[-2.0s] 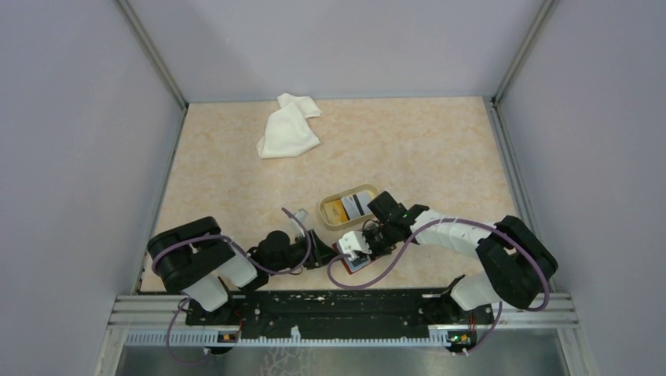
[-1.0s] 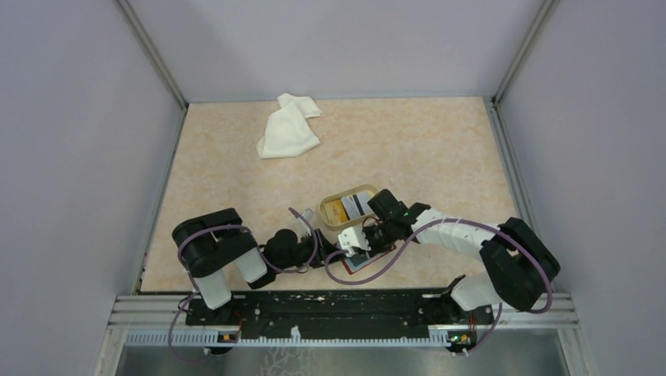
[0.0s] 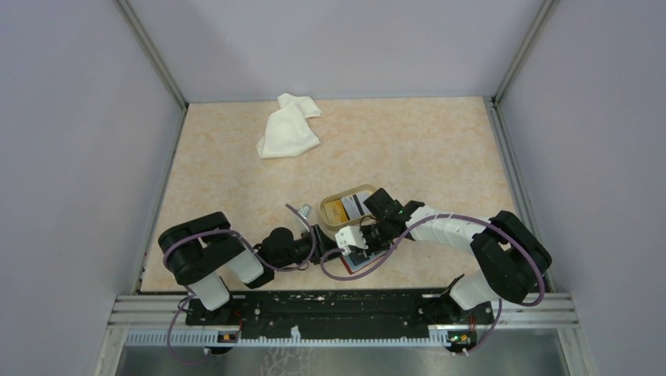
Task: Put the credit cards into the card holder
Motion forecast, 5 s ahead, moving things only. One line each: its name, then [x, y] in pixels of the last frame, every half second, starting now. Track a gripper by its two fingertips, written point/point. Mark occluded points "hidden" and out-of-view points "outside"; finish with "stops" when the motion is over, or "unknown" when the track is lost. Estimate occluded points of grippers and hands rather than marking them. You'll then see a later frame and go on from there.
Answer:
robot's left gripper: [346, 251]/[350, 250] [345, 253]/[349, 252] [344, 253]/[349, 252] [348, 251]/[352, 250] [350, 251]/[354, 250] [349, 252]/[353, 252] [349, 253]/[355, 254] [361, 249]/[366, 251] [368, 243]/[374, 245] [366, 234]/[372, 238] [315, 200]/[338, 211]
robot's right gripper: [365, 252]/[364, 249] [365, 252]/[364, 249] [365, 251]/[364, 249] [365, 252]/[364, 249] [371, 255]/[368, 247] [374, 246]/[372, 236] [377, 242]/[375, 231] [377, 239]/[376, 227] [376, 232]/[377, 220] [377, 223]/[378, 211] [362, 214]/[366, 193]

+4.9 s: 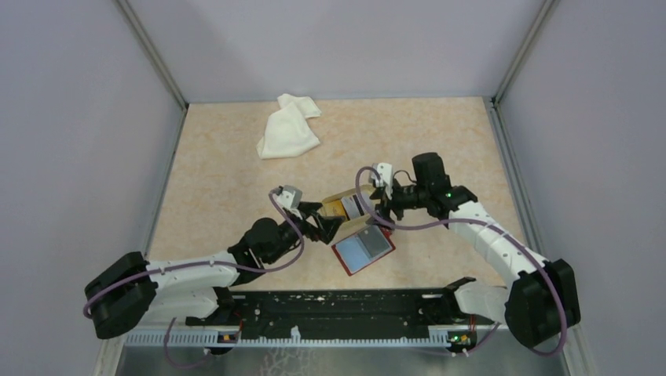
robot's left gripper: [322, 204]/[343, 216] [293, 214]/[316, 219] [302, 213]/[314, 214] [307, 216]/[317, 216] [311, 218]/[321, 218] stops
robot's right gripper: [366, 220]/[370, 198] [343, 198]/[351, 190] [342, 202]/[353, 199] [342, 207]/[351, 204] [335, 209]/[343, 209] [332, 207]/[338, 208] [333, 217]/[338, 217] [331, 218]/[336, 218] [334, 214]/[339, 215] [337, 212]/[342, 212] [331, 214]/[337, 214]

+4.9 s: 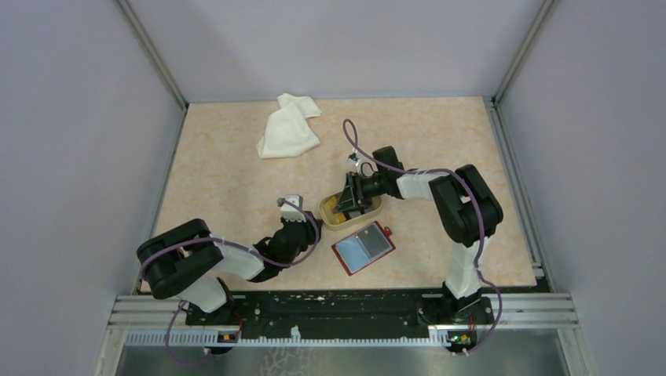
silver credit card: [357, 207] [357, 207] [357, 207] [356, 205] [355, 204] [355, 203] [356, 199] [347, 198] [341, 210] [335, 223] [331, 237]
robot's left gripper: [311, 220]/[321, 220] [312, 219]/[322, 219] [312, 219]/[322, 219] [312, 219]/[322, 219] [312, 219]/[322, 219] [312, 219]/[322, 219] [309, 216]/[327, 217] [313, 221]/[326, 231] [321, 217]/[329, 224] [326, 216]/[326, 216] [323, 232]/[323, 232]
robot's right gripper: [333, 211]/[338, 212] [328, 219]/[335, 219] [334, 211]/[340, 212] [338, 207]/[342, 208] [344, 208]/[344, 208] [351, 206]/[351, 206] [359, 196]/[359, 196] [352, 196]/[352, 196] [341, 209]/[341, 209] [337, 220]/[337, 220] [347, 209]/[348, 198]

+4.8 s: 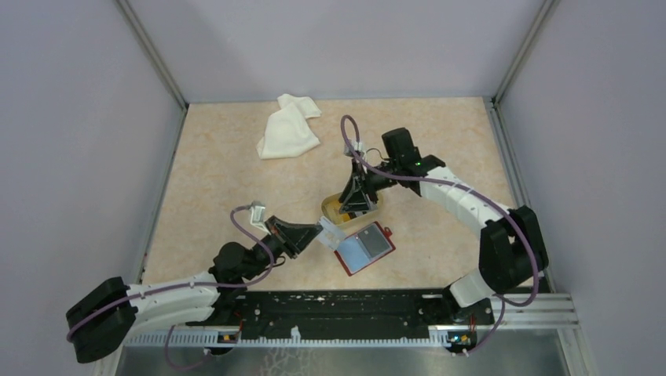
beige oval tray: [352, 208] [351, 206] [351, 204] [350, 201] [346, 189] stops
silver credit card: [330, 234] [334, 243] [337, 251] [341, 259] [342, 262] [347, 257] [352, 250] [358, 243] [358, 243] [361, 243] [364, 243]
robot's left gripper: [321, 225]/[321, 225] [331, 239]/[331, 239] [334, 243]/[334, 243] [335, 251]/[335, 251] [337, 254]/[337, 254] [341, 252]/[341, 252] [351, 240]/[351, 240] [350, 235]/[350, 235] [350, 234]/[350, 234] [352, 233]/[352, 233] [356, 237]/[356, 237]
robot's right gripper: [338, 210]/[338, 201] [357, 216]/[357, 206] [363, 231]/[363, 230] [352, 213]/[352, 212] [349, 200]/[350, 198] [358, 193]/[360, 189] [375, 206]/[385, 188] [387, 219]/[397, 202] [388, 227]/[396, 211] [386, 234]/[393, 217] [385, 235]/[393, 218]

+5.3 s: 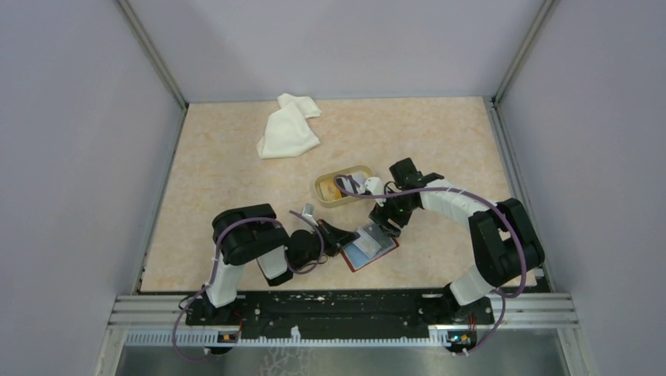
robot's right gripper: [385, 235]/[392, 219] [384, 236]/[392, 219] [384, 236]/[391, 220] [384, 237]/[391, 220] [383, 228]/[391, 209] [360, 251]/[360, 251] [360, 248]/[360, 248] [363, 250]/[362, 249] [365, 233]/[365, 232] [375, 224]/[376, 223] [384, 223]/[384, 222]

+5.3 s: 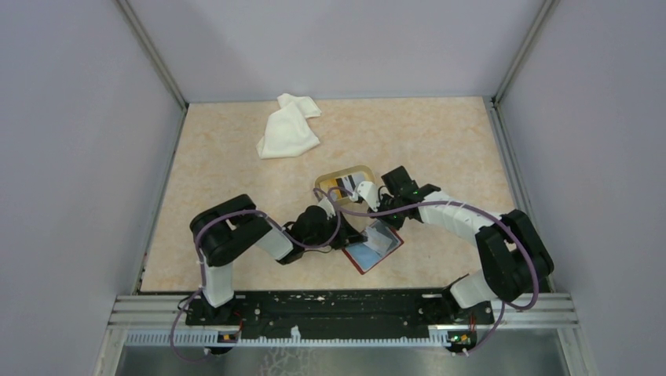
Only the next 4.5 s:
robot's right gripper: [385, 224]/[385, 223] [384, 224]/[385, 222] [384, 224]/[385, 222] [384, 224]/[384, 223] [384, 224]/[384, 223] [383, 221]/[383, 220] [372, 234]/[372, 228] [366, 261]/[363, 257] [360, 253]/[359, 250] [367, 248]/[366, 246]

